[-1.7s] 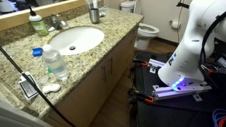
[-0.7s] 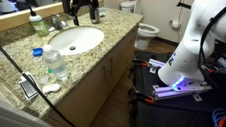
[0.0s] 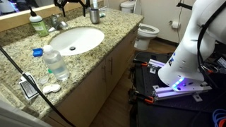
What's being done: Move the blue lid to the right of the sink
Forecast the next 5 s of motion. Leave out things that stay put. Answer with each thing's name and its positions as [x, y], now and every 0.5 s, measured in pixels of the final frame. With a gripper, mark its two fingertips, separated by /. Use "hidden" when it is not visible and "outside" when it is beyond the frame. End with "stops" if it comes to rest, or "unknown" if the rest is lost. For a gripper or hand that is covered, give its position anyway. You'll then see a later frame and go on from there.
black robot gripper: [65, 17]/[85, 16] [48, 18]/[70, 19] [33, 21]/[56, 23] [21, 29]/[47, 30] [23, 44]/[47, 41] [32, 52]/[53, 48] [35, 53]/[55, 50] [33, 51]/[53, 48] [31, 48]/[51, 46] [29, 47]/[49, 45] [30, 49]/[49, 46]

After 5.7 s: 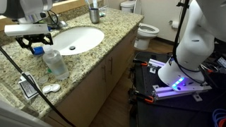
blue plastic lid: [38, 51] [47, 37] [56, 23] [69, 9] [95, 6] [110, 8] [129, 9] [137, 9] [138, 8] [132, 8] [125, 8]
black robot gripper: [34, 54]/[50, 50] [43, 39]/[57, 37] [52, 25]/[64, 24] [65, 11]/[74, 11] [91, 7]/[100, 7] [107, 9]/[114, 9] [126, 9]/[132, 10] [135, 9]/[139, 10] [136, 9]/[139, 8] [130, 9]/[133, 8] [123, 9]/[125, 8]

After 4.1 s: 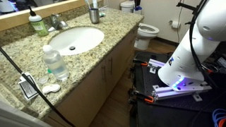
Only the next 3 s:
blue plastic lid: [138, 8] [131, 8] [124, 8] [116, 7] [108, 4] [104, 6] [102, 9]
black robot gripper: [136, 9]/[139, 8] [129, 9]/[132, 8] [122, 9]/[124, 8] [114, 7]/[117, 7] [106, 4]/[109, 3] [102, 7]/[105, 6] [100, 9]/[103, 8]

